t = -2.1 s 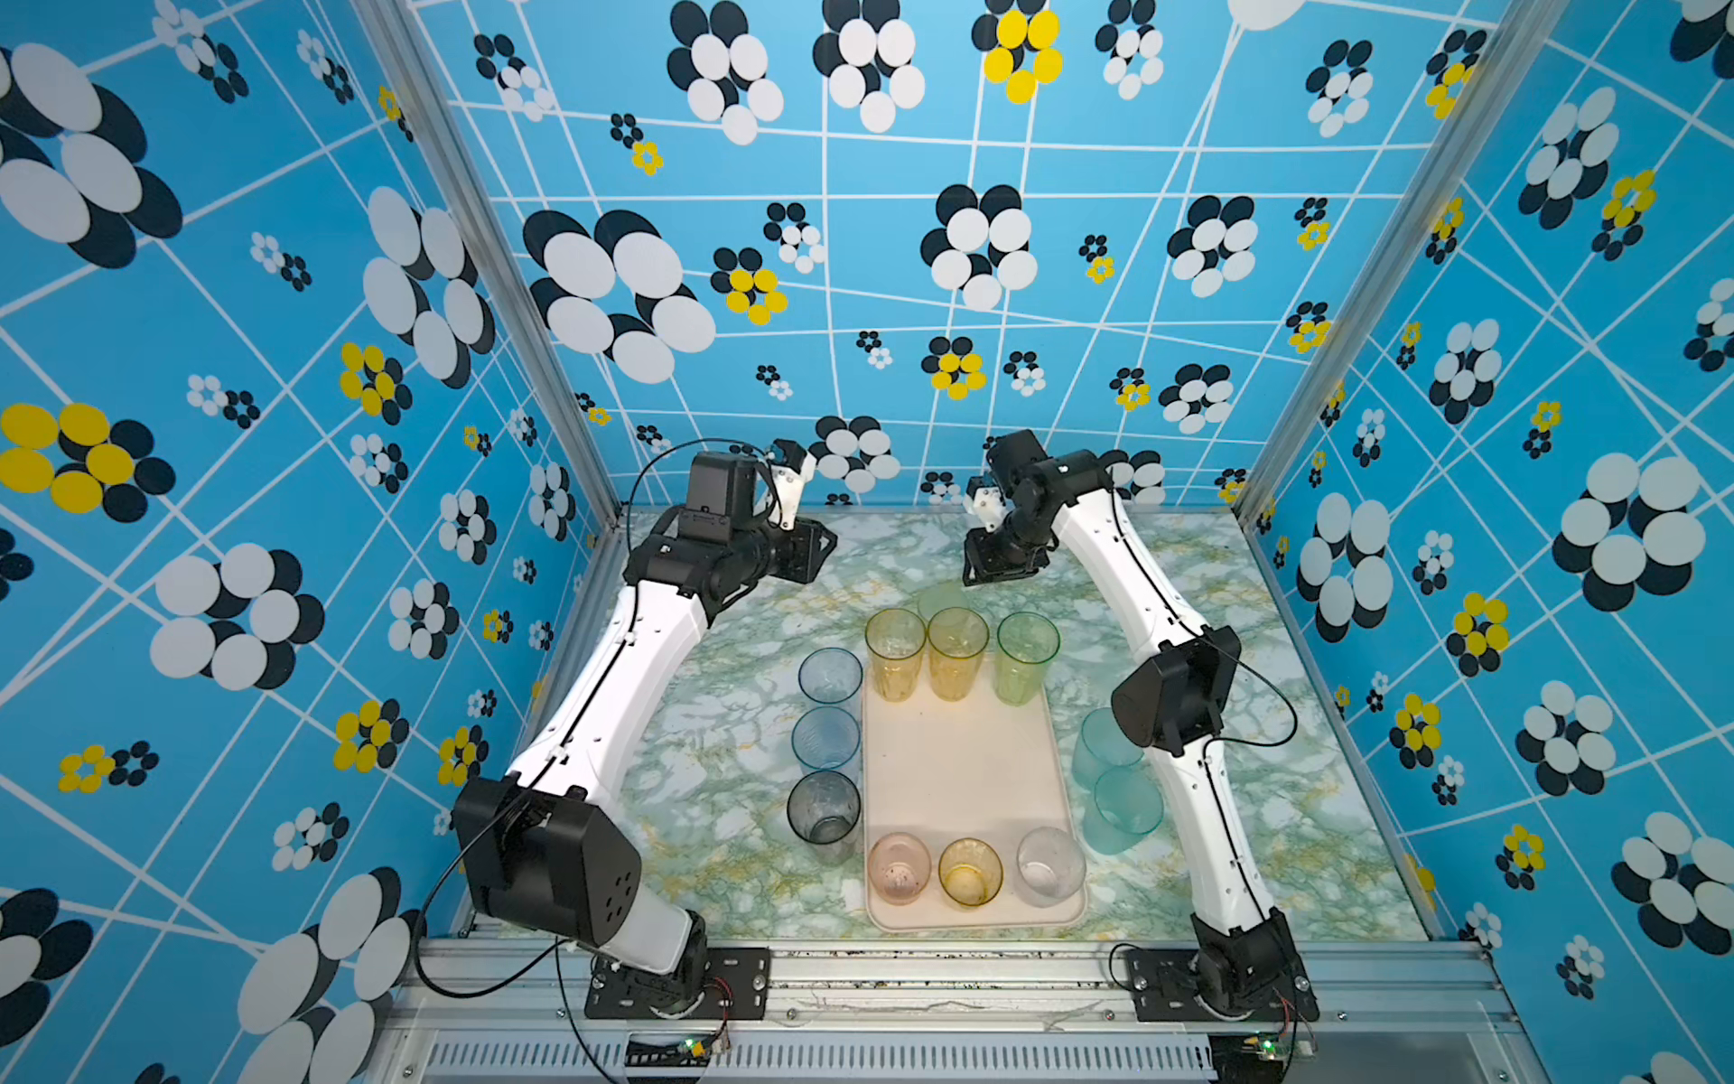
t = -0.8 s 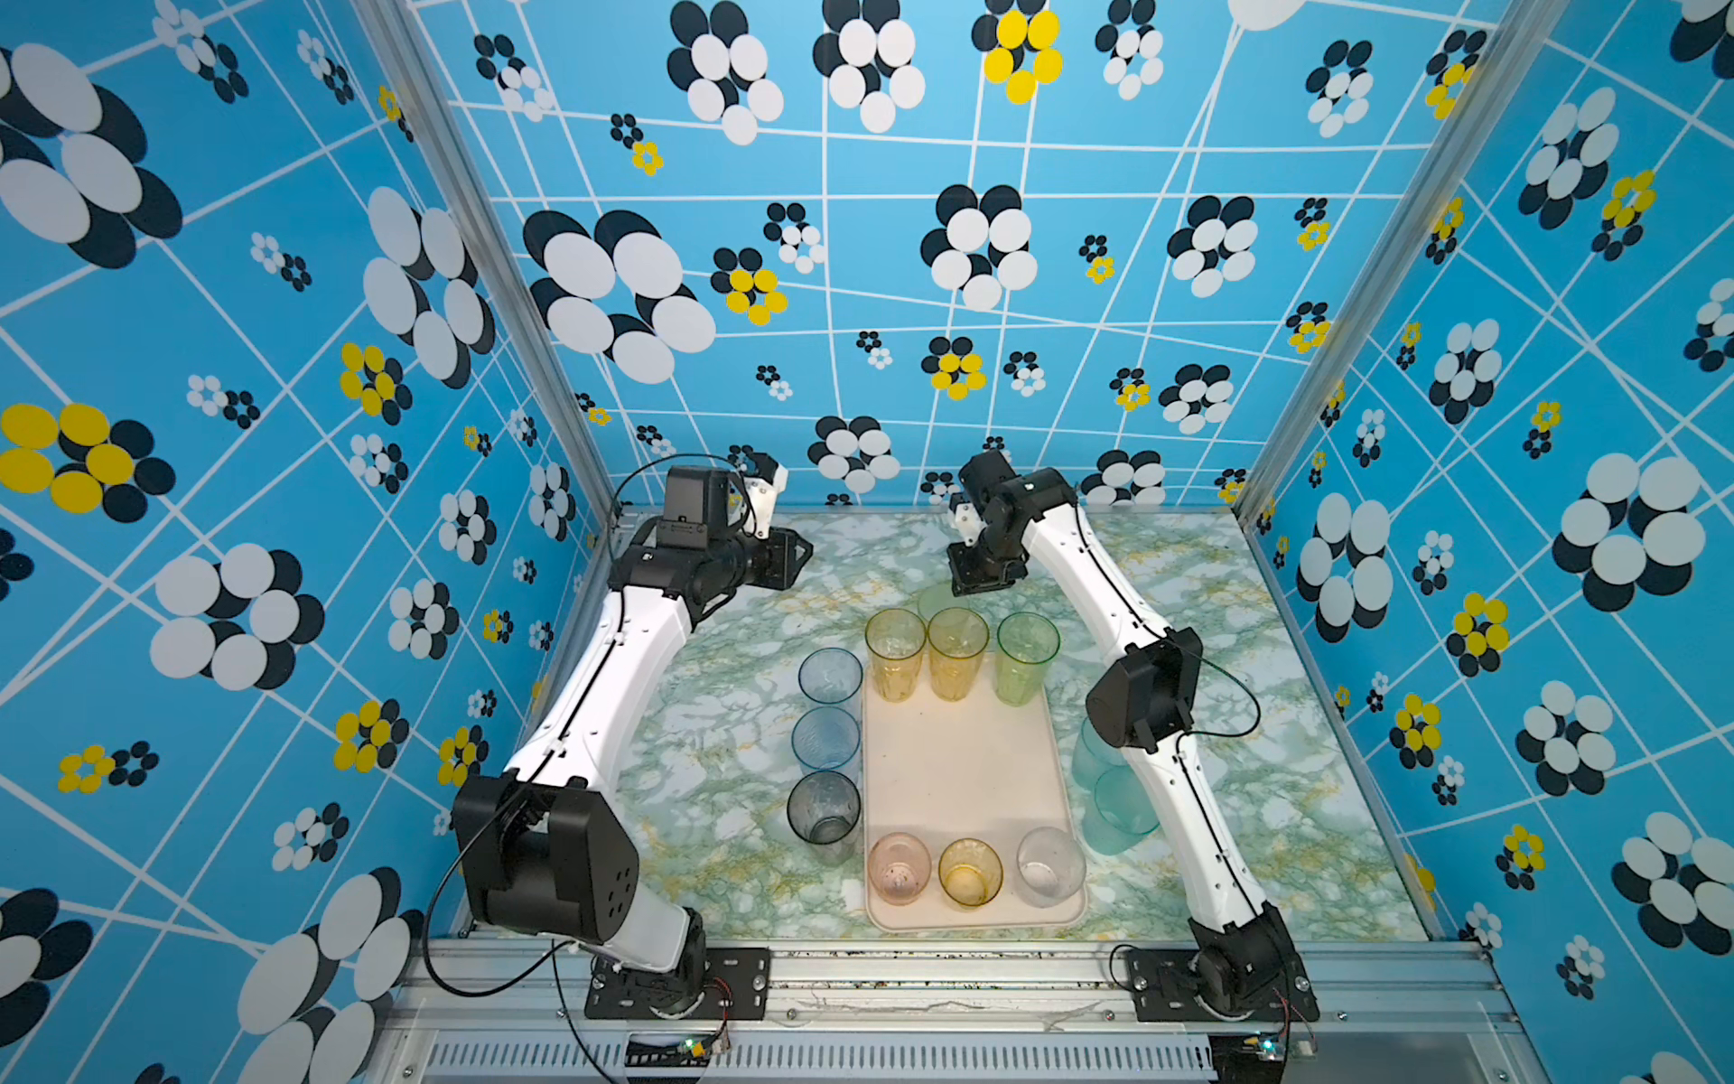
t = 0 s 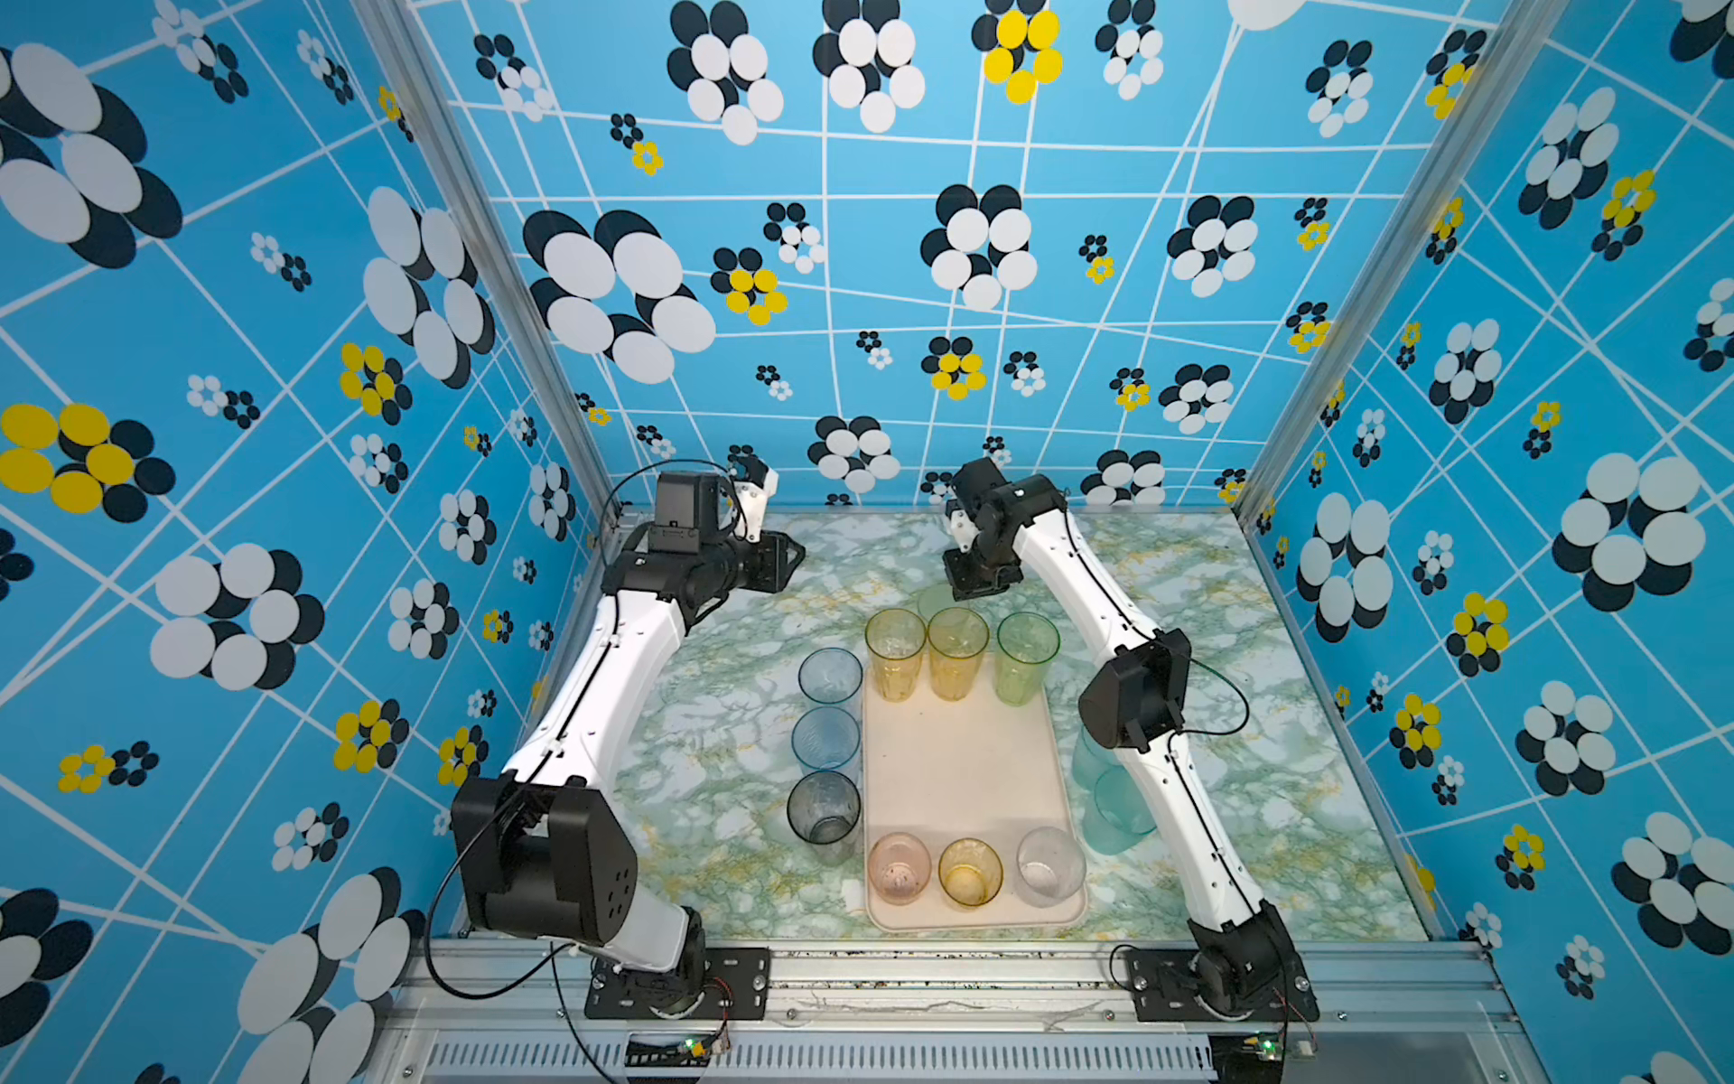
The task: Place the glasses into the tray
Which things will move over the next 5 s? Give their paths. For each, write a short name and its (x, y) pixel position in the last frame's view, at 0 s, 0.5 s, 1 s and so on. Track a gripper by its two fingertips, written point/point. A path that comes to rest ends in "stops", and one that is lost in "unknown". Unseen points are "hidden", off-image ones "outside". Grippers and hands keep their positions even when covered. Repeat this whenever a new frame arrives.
short pale green glass: (946, 604) (946, 604) (946, 604) (946, 589) (956, 550) (992, 497) (1025, 586) (1032, 733) (1032, 764) (1030, 780) (1027, 783)
robot's left gripper: (784, 550)/(803, 552) (782, 555)/(802, 557) (781, 551)/(800, 554) (781, 555)/(800, 557) (781, 559)/(800, 561) (778, 564)/(797, 566) (772, 573)/(792, 573) (770, 584)/(790, 584) (777, 609)/(797, 610) (787, 619)/(807, 620) (792, 622)/(813, 624)
robot's right gripper: (956, 597)/(971, 594) (962, 595)/(968, 594) (968, 591)/(970, 591) (970, 582)/(971, 581) (979, 540)/(980, 540) (1021, 485)/(1022, 485) (1056, 579)/(1058, 578) (1058, 718)/(1059, 717) (1056, 751)/(1057, 750) (1054, 765)/(1055, 764) (1051, 768)/(1052, 767)

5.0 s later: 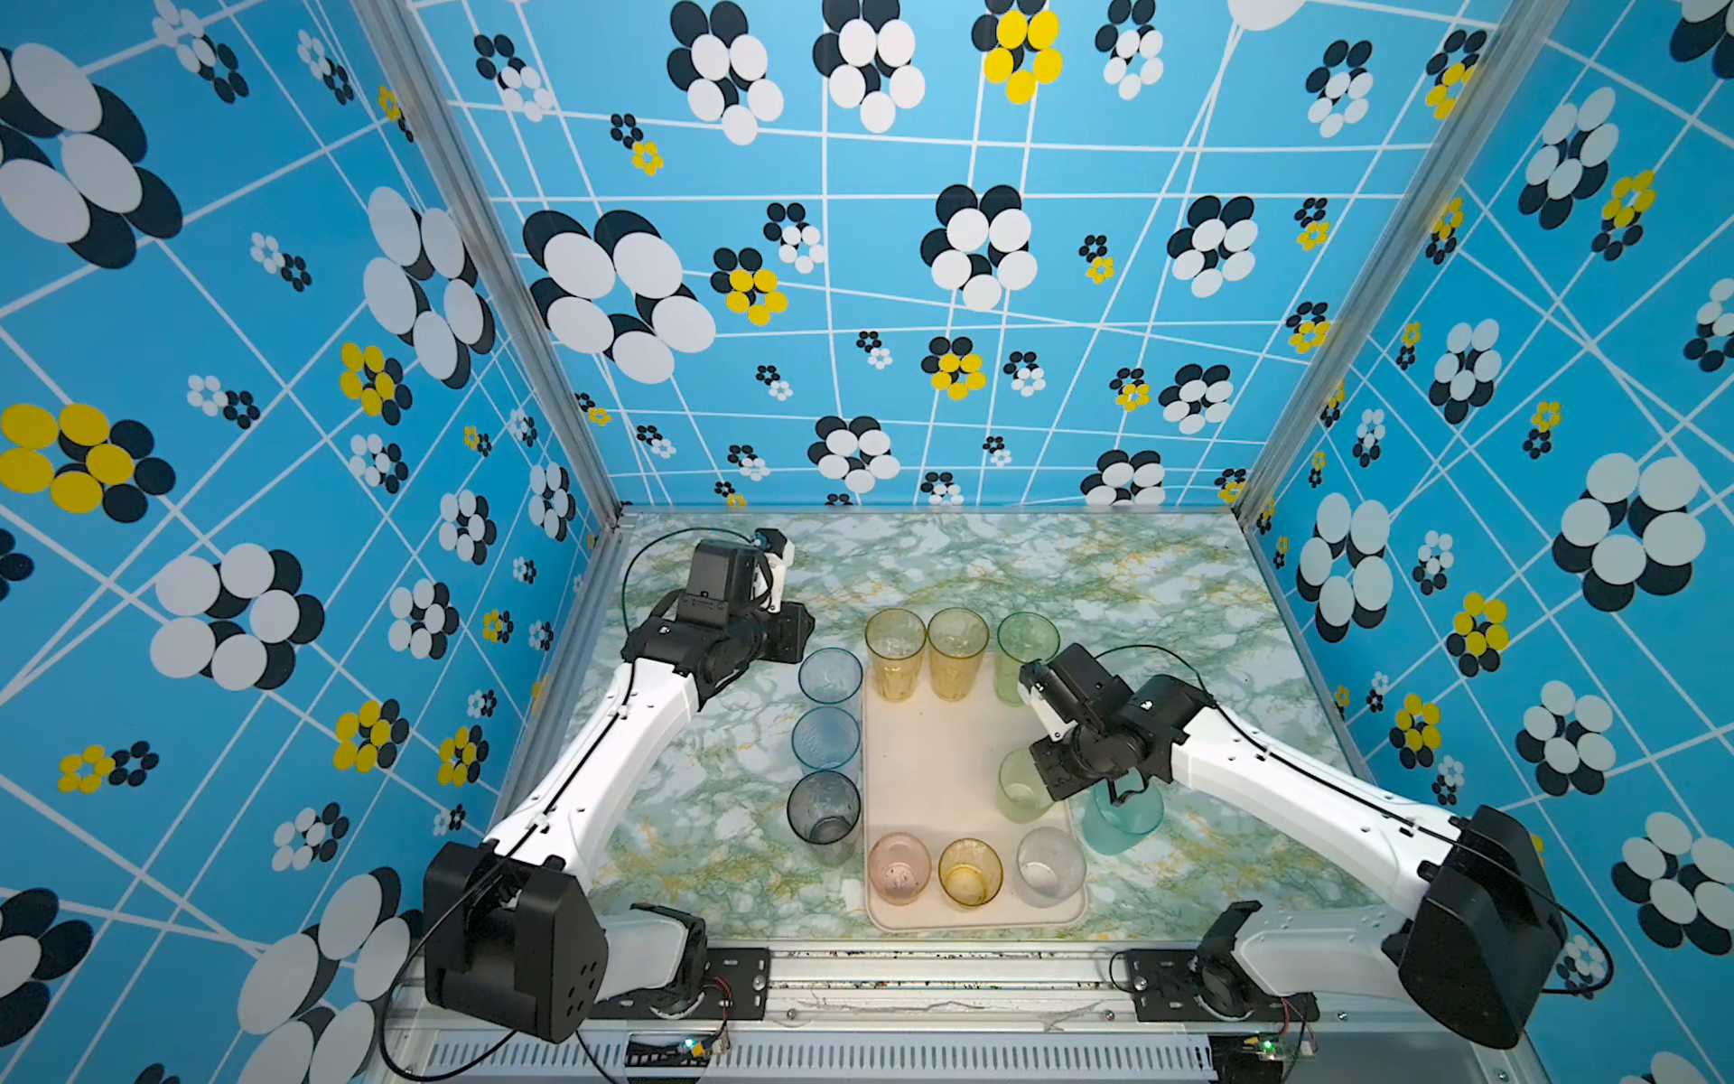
robot's left gripper: (792, 622)/(813, 624) (791, 621)/(812, 623) (792, 623)/(813, 626) (788, 624)/(809, 627) (787, 625)/(808, 628) (786, 659)/(806, 662) (795, 667)/(812, 671) (798, 672)/(808, 674) (808, 665)/(810, 666) (800, 662)/(802, 663) (815, 646)/(816, 646)
robot's right gripper: (1051, 768)/(1052, 768) (1049, 768)/(1050, 767) (1046, 769)/(1052, 766) (1044, 770)/(1054, 765) (1049, 732)/(1067, 724) (1098, 682)/(1122, 677) stops

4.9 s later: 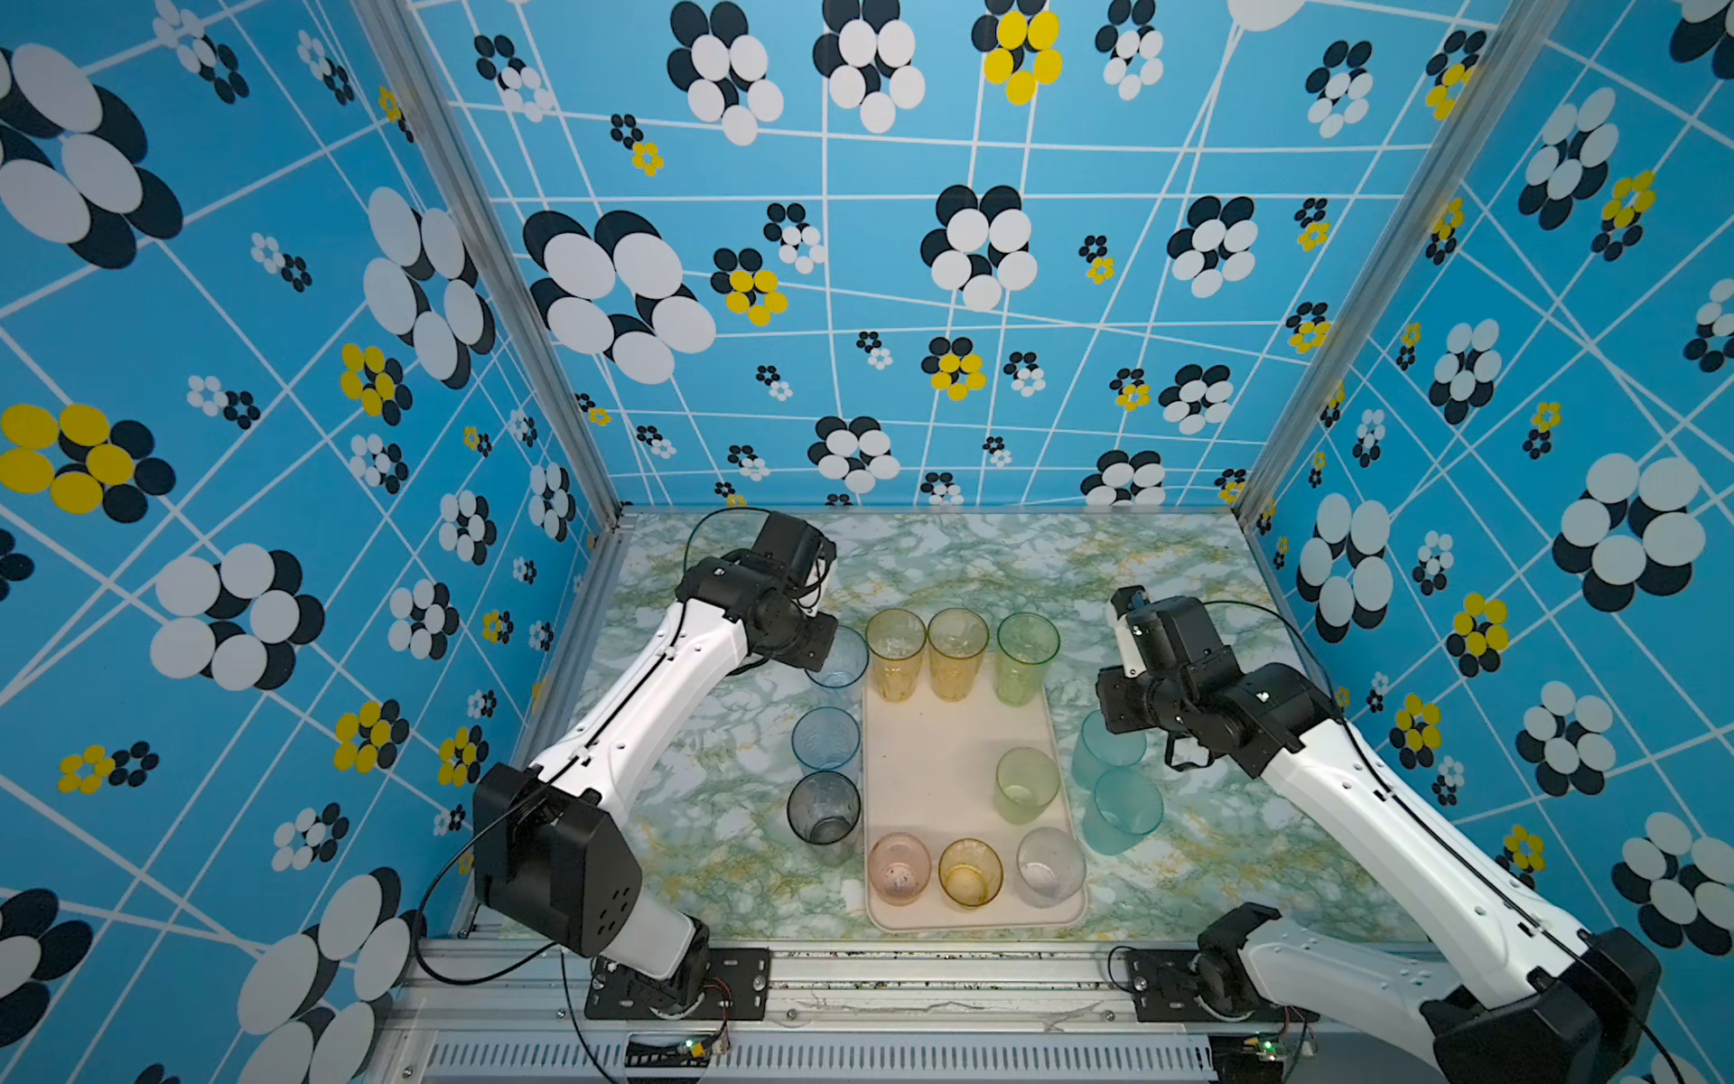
tall blue-gray glass: (837, 667) (871, 683) (907, 699) (938, 697) (973, 696) (996, 705) (1006, 712) stops
robot's left gripper: (809, 646)/(811, 647) (846, 659)/(847, 659) (881, 676)/(882, 676) (917, 669)/(918, 669) (956, 660)/(957, 661) (977, 674)/(978, 675) (987, 677)/(989, 678) (996, 674)/(997, 675) (997, 674)/(1005, 682) stops

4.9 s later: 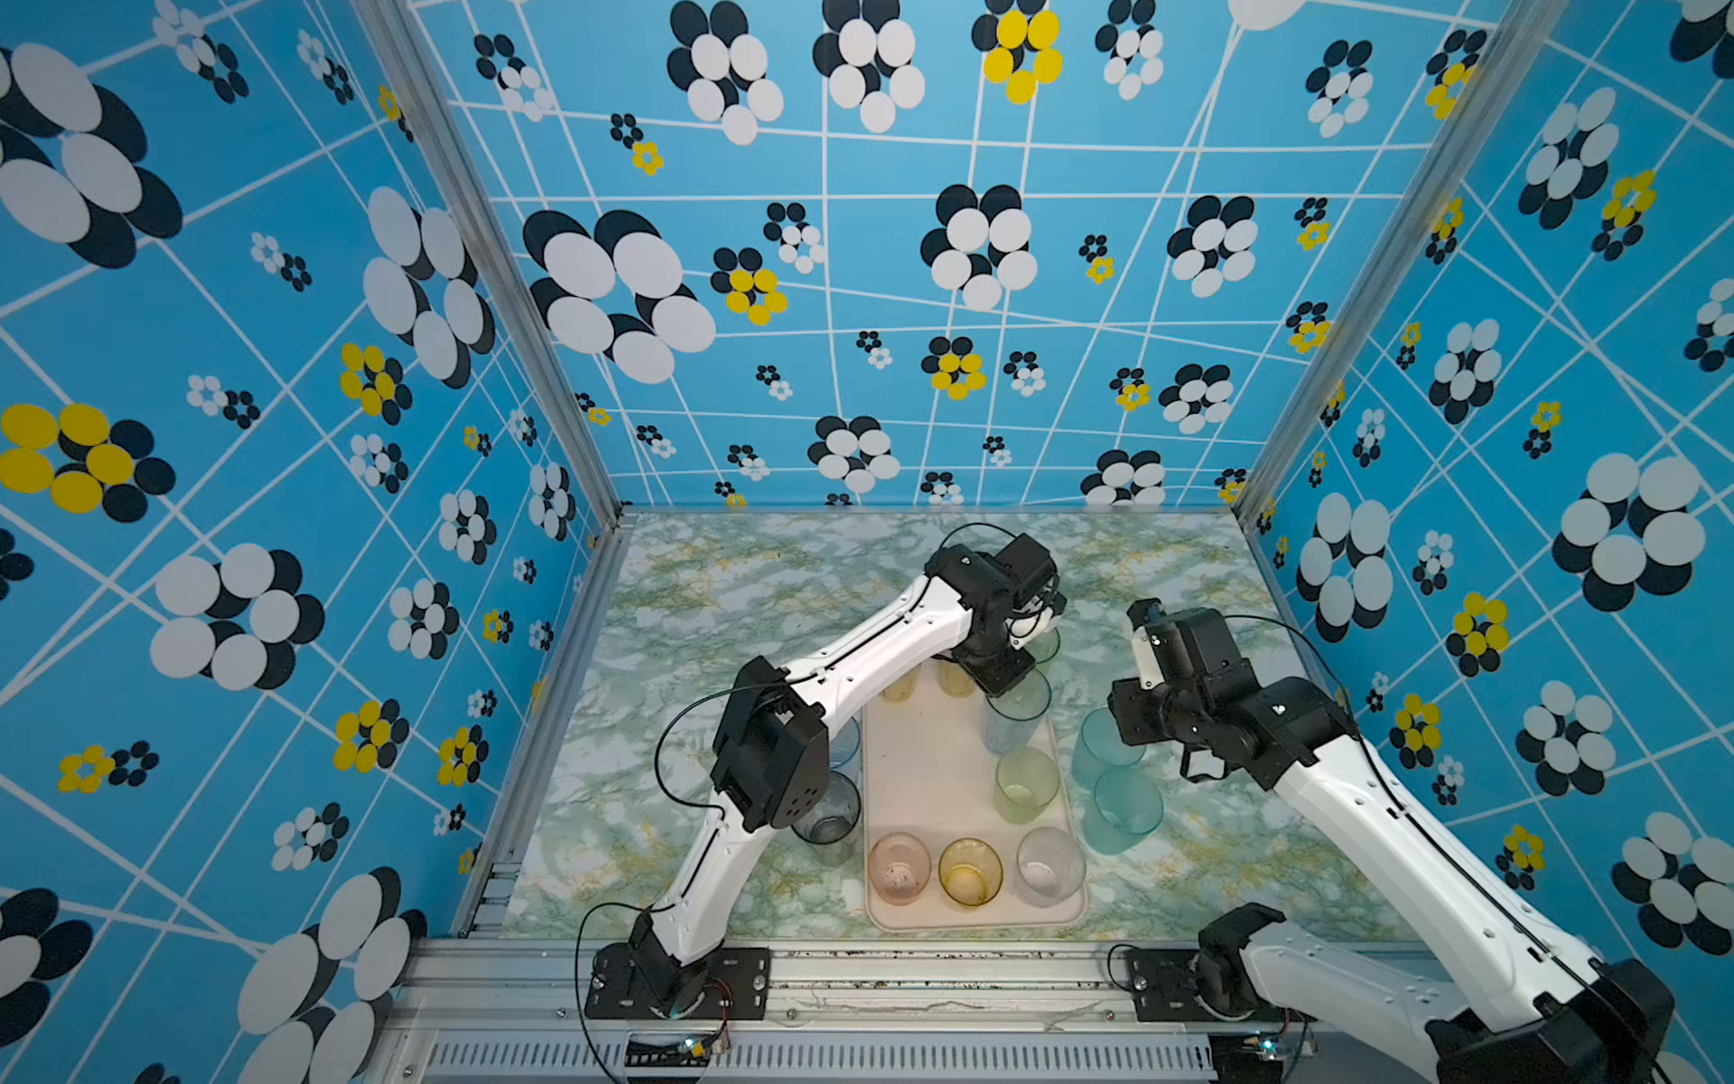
tall blue glass: (826, 748) (826, 748) (826, 748) (826, 748) (826, 748) (826, 748) (826, 748) (824, 743) (820, 734) (846, 712) (902, 705)
robot's left gripper: (991, 675)/(1006, 690) (989, 662)/(1005, 678) (941, 625)/(952, 635) (818, 683)/(826, 686) (811, 707)/(818, 708) (799, 716)/(812, 718) (790, 726)/(803, 728) (794, 735)/(801, 735) (789, 734)/(791, 734) (806, 685)/(808, 685) (876, 678)/(878, 679)

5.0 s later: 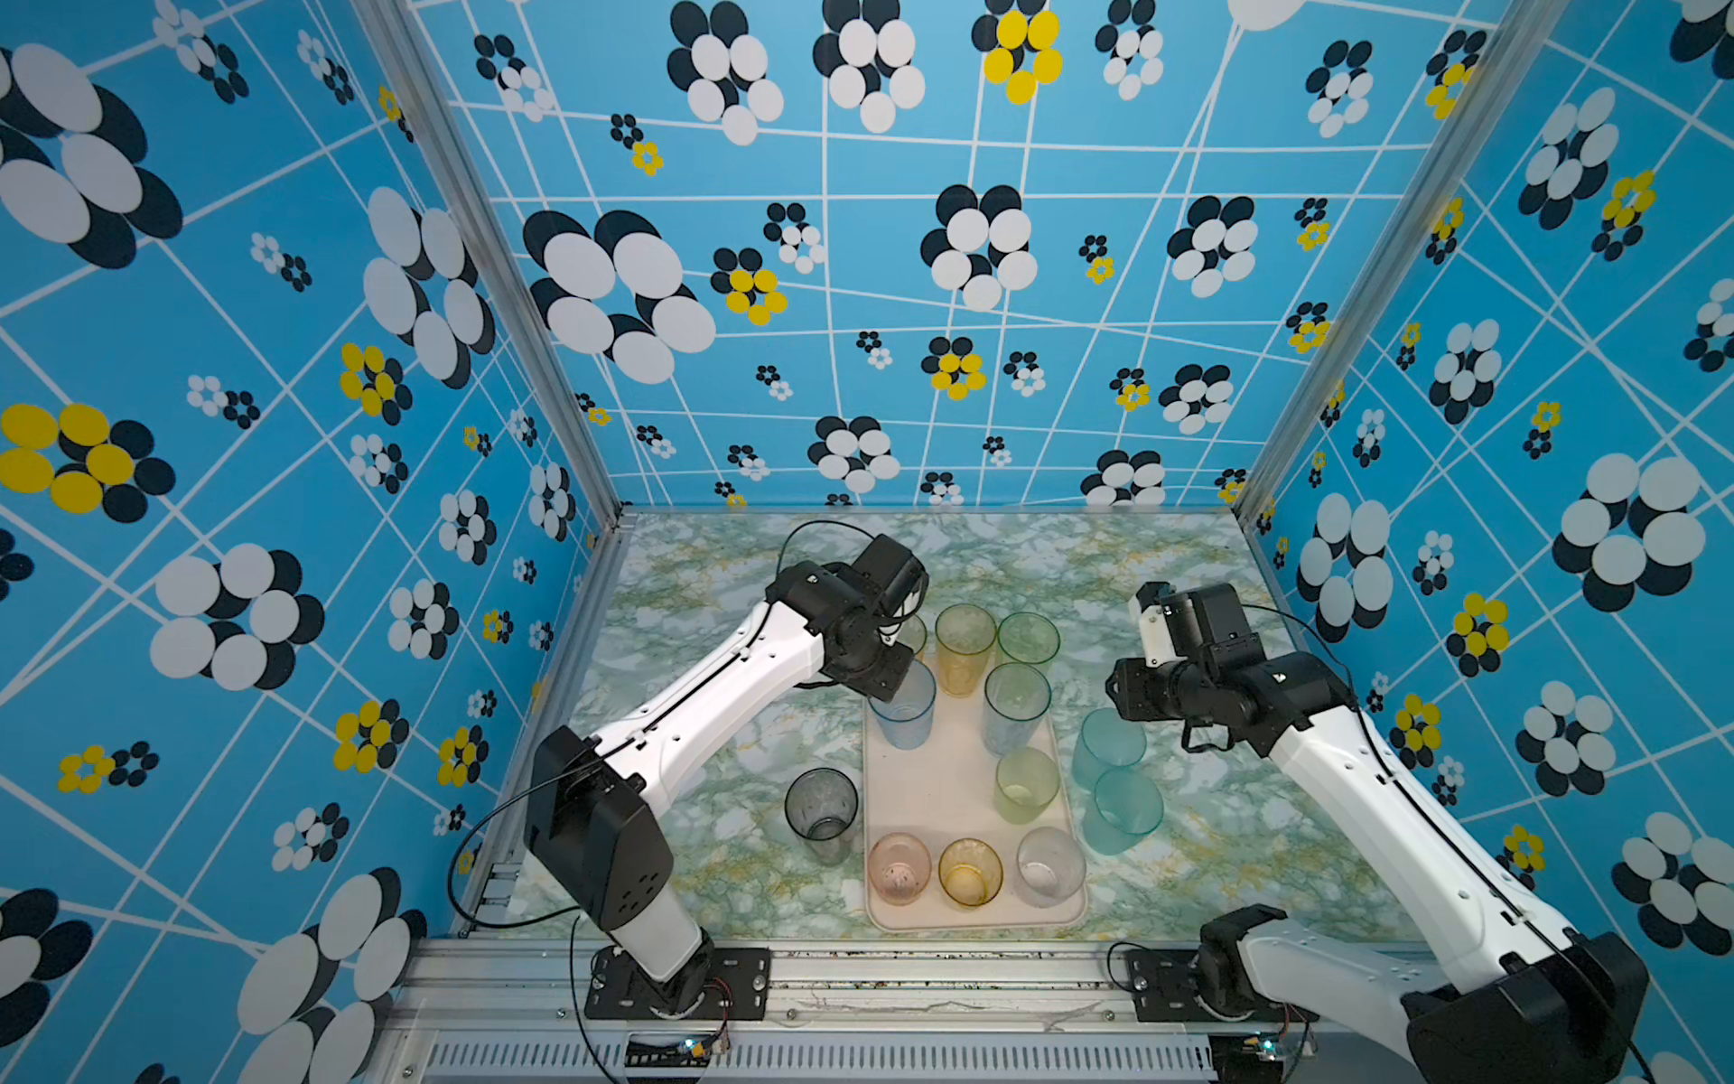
tall blue glass: (902, 705) (932, 705) (937, 708) stops
robot's left gripper: (876, 678)/(878, 679) (910, 677)/(911, 678) (916, 677)/(918, 678) (921, 679)/(922, 680) (924, 678)/(926, 679) (927, 679)/(933, 683) (926, 676)/(935, 683) (925, 675)/(937, 685) (926, 661)/(939, 671) (863, 673)/(878, 683) (786, 763)/(805, 768)

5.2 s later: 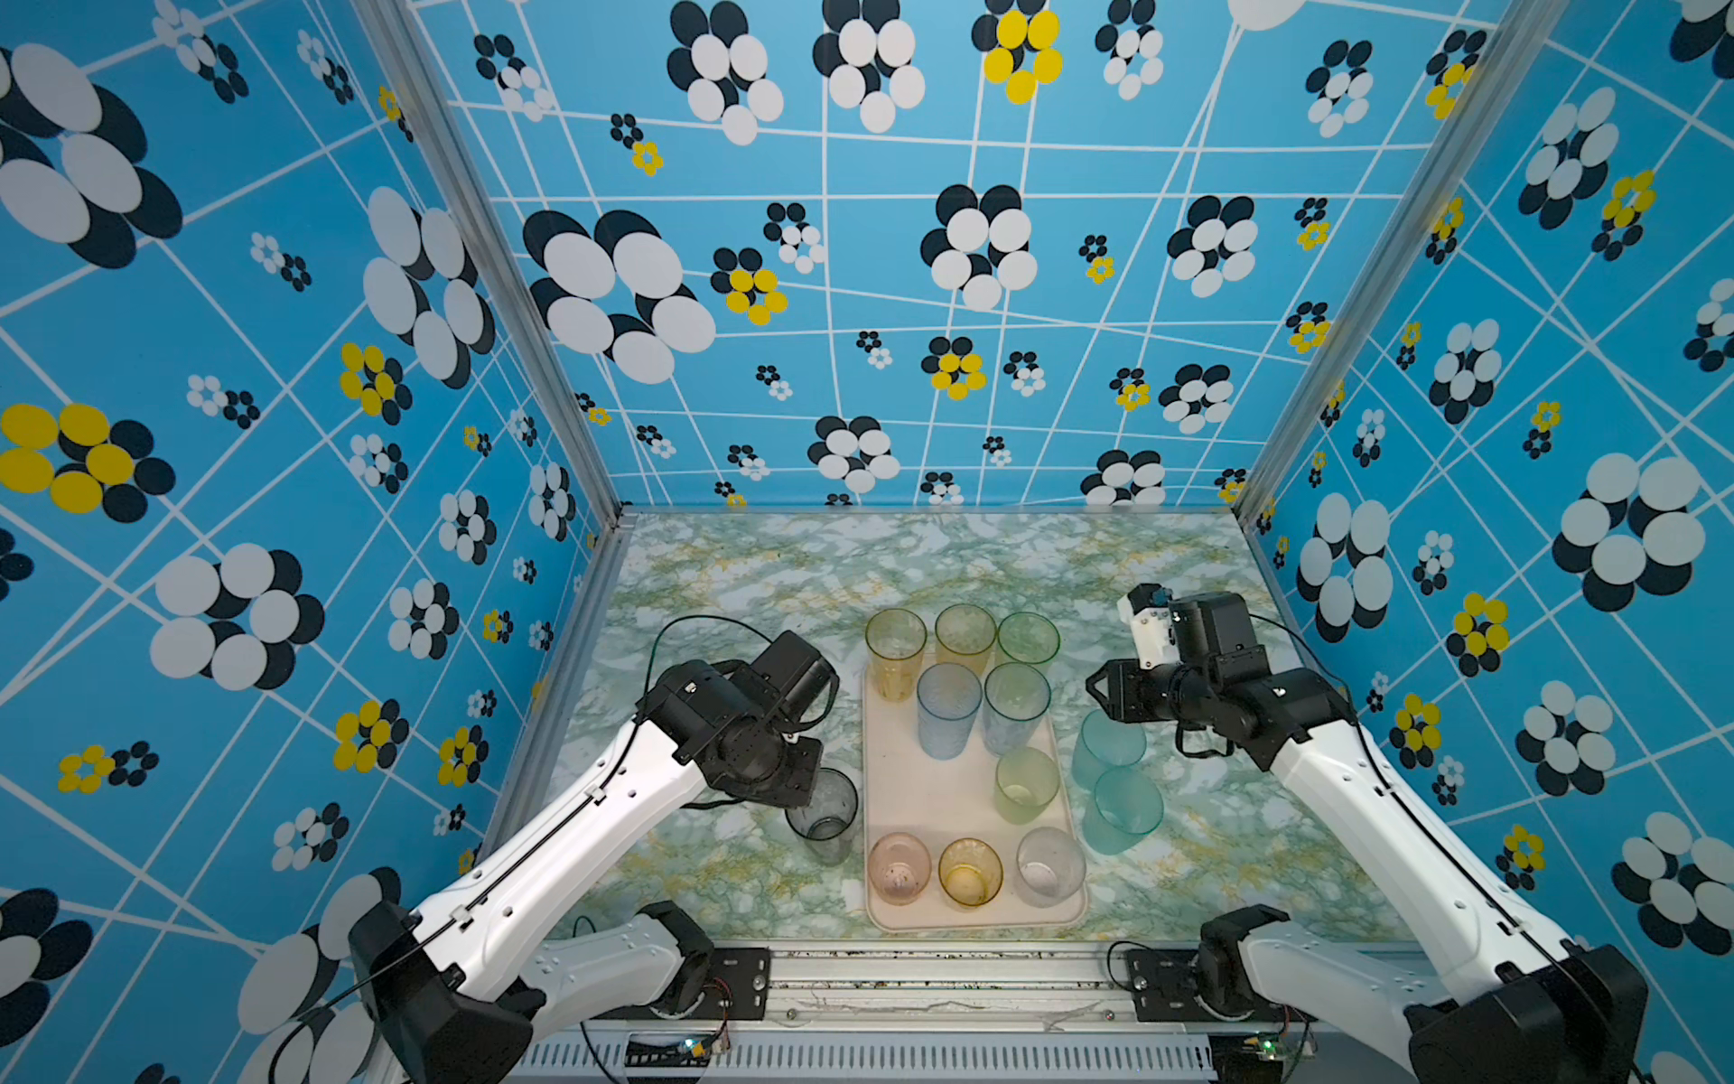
tall dark gray glass: (821, 810) (821, 810) (821, 810) (821, 810) (821, 810) (824, 801) (824, 786) (843, 743) (872, 718) stops
robot's left gripper: (781, 785)/(799, 788) (781, 798)/(798, 800) (782, 797)/(797, 798) (785, 796)/(797, 798) (789, 797)/(797, 798) (790, 796)/(793, 796) (792, 775)/(794, 775) (812, 727)/(814, 728) (845, 696)/(847, 697) (858, 691)/(860, 692) (862, 691)/(864, 692)

